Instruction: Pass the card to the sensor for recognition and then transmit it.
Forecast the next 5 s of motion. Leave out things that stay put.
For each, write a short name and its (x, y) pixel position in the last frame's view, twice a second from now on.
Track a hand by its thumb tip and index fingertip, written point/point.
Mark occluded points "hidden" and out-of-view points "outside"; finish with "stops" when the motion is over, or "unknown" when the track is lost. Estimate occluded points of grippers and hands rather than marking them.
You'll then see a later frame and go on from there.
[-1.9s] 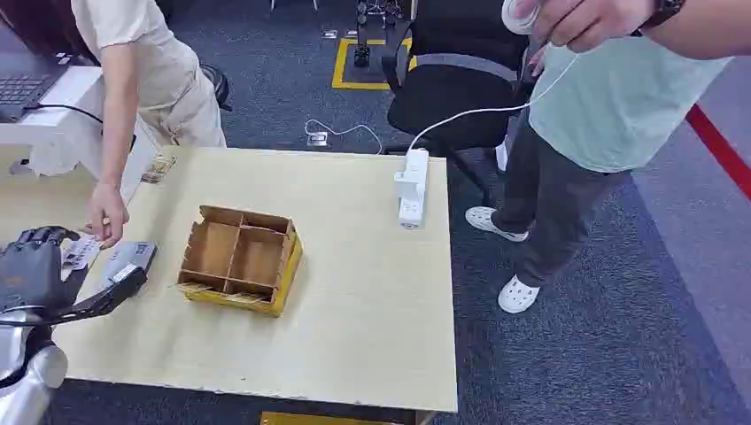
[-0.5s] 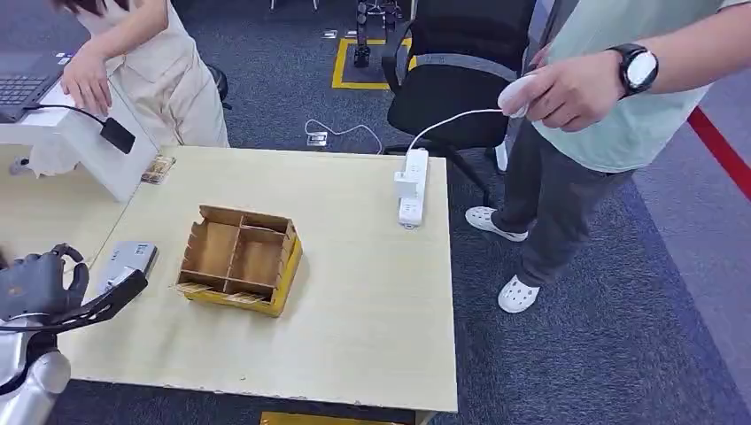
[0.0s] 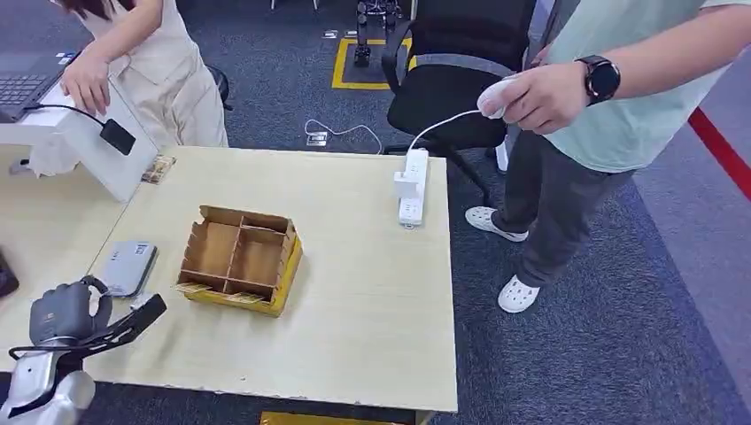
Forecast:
white printed card: (96, 296) (117, 290) (107, 271) (111, 263) (126, 252) (133, 248) (134, 254) (136, 266) (136, 273) (129, 271) (109, 233)
tan printed card: (244, 298) (244, 298) (244, 298) (244, 298) (245, 296) (244, 292) (242, 287) stops
brown patterned card: (191, 288) (192, 286) (196, 277) (196, 277) (199, 274) (201, 267) (202, 260) stops
white handheld controller: (500, 99) (488, 67) (494, 43) (469, 39) (444, 50) (434, 66) (438, 84) (441, 78) (439, 31) hidden hidden
grey robot hand: (107, 296)/(106, 290) (126, 291)/(123, 285) (113, 269)/(111, 263) (113, 261)/(111, 255) (131, 252)/(131, 246) (138, 253)/(138, 247) (136, 262)/(136, 254) (136, 274)/(138, 263) (134, 279)/(136, 267) (133, 274)/(134, 264) (116, 232)/(115, 224)
human hand on the left: (107, 92)/(103, 114) (107, 93)/(103, 114) (107, 93)/(103, 115) (107, 93)/(103, 115) (160, 143)/(168, 159) (216, 182)/(217, 194) (243, 189)/(236, 202) (238, 188)/(231, 201) (230, 189)/(222, 198) (195, 153)/(196, 163) (145, 115)/(147, 128)
human hand with watch on the right: (482, 106)/(490, 116) (471, 75)/(492, 90) (478, 52)/(496, 70) (452, 46)/(469, 63) (428, 52)/(434, 67) (419, 66)/(420, 81) (423, 85)/(424, 99) (427, 79)/(427, 94) (430, 32)/(435, 46) outside outside

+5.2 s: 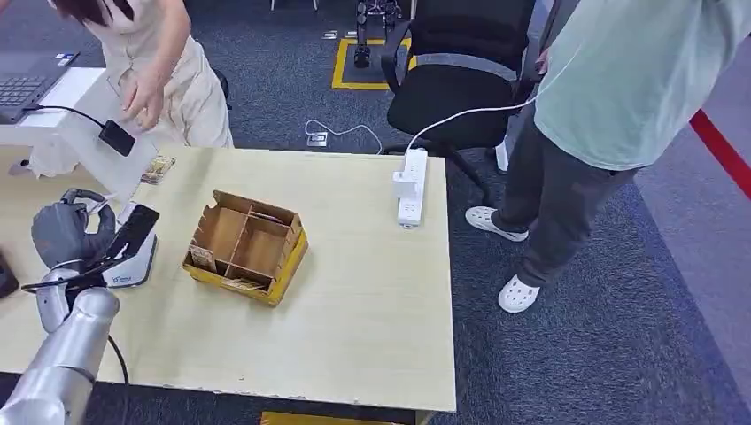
white printed card: (99, 209) (98, 176) (126, 153) (80, 73) (71, 77) stops
grey robot hand: (104, 207)/(102, 198) (101, 179)/(97, 169) (127, 166)/(119, 147) (150, 178)/(94, 130) (103, 230)/(81, 155) (54, 274)/(75, 182) (99, 298)/(136, 219) (189, 321)/(232, 264) (232, 336)/(278, 284) (256, 315)/(295, 265) (241, 304)/(269, 247)
human hand on the left: (126, 106)/(123, 120) (81, 142)/(79, 159) (114, 135)/(122, 142) (92, 61)/(79, 60) (85, 66)/(77, 74) (64, 72)/(56, 79) (48, 79)/(39, 85) (43, 88)/(35, 96) stops

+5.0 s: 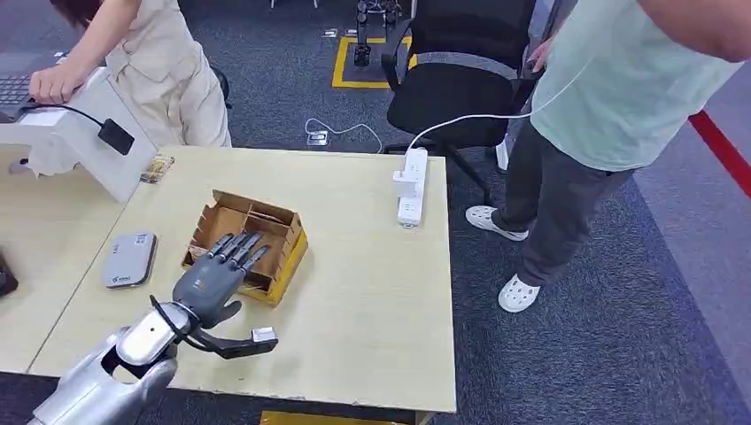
yellow cardboard divider box: (246, 249) (246, 249) (246, 249) (246, 249) (244, 254) (241, 265) stops
tan printed card: (243, 283) (243, 283) (243, 283) (243, 283) (238, 288) (228, 297) (228, 299) stops
grey robot hand: (241, 304)/(269, 247) (237, 304)/(264, 247) (234, 303)/(261, 245) (232, 301)/(254, 251) (230, 297)/(243, 265) (227, 292)/(233, 270) (226, 293)/(232, 273) (224, 294)/(230, 275) (225, 295)/(231, 277) (167, 268)/(174, 255) (130, 261)/(139, 246)

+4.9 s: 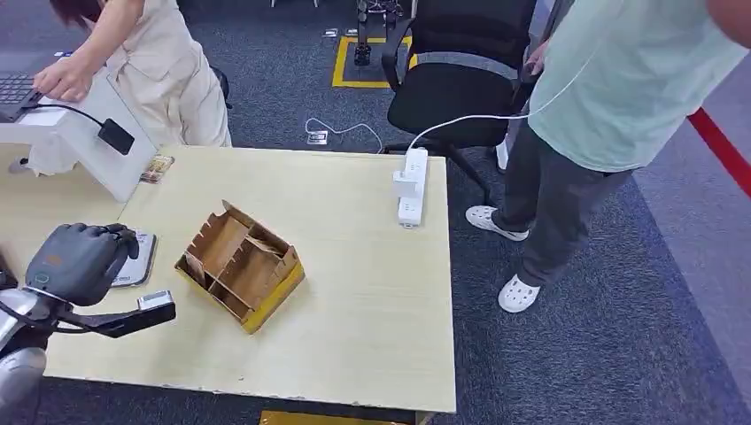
grey robot hand: (129, 258)/(136, 247) (134, 274)/(153, 242) (134, 307)/(162, 259) (135, 340)/(171, 277) (154, 364)/(194, 293) (202, 373)/(236, 306) (237, 363)/(260, 296) (246, 347)/(260, 281) (237, 337)/(248, 273) (234, 334)/(242, 270) (231, 330)/(239, 265)

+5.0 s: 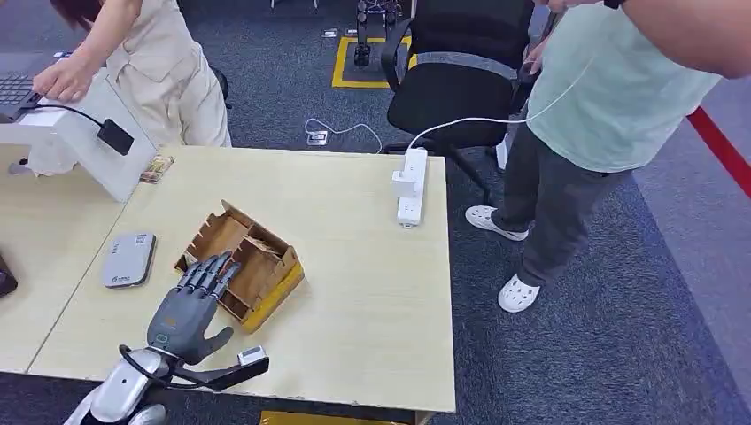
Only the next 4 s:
tan printed card: (228, 304) (228, 304) (228, 304) (228, 306) (224, 307) (212, 304) (176, 288) (111, 229) (77, 174)
grey robot hand: (231, 330)/(239, 265) (230, 329)/(239, 264) (229, 320)/(233, 272) (225, 310)/(227, 295) (220, 311)/(221, 303) (207, 308)/(206, 300) (170, 292)/(168, 284) (106, 233)/(103, 225) (75, 178)/(72, 171)
human hand on the left: (41, 85)/(33, 89) (41, 85)/(33, 89) (41, 85)/(33, 89) (41, 85)/(32, 90) (41, 85)/(32, 90) (41, 85)/(32, 90) (42, 82)/(34, 87) (70, 95)/(62, 104) (109, 119)/(102, 134)
human hand with watch on the right: (534, 0)/(548, 7) (535, 1)/(550, 11) (540, 1)/(557, 13) (547, 1)/(563, 12) (554, 2)/(571, 13) (556, 4)/(575, 14) outside outside outside

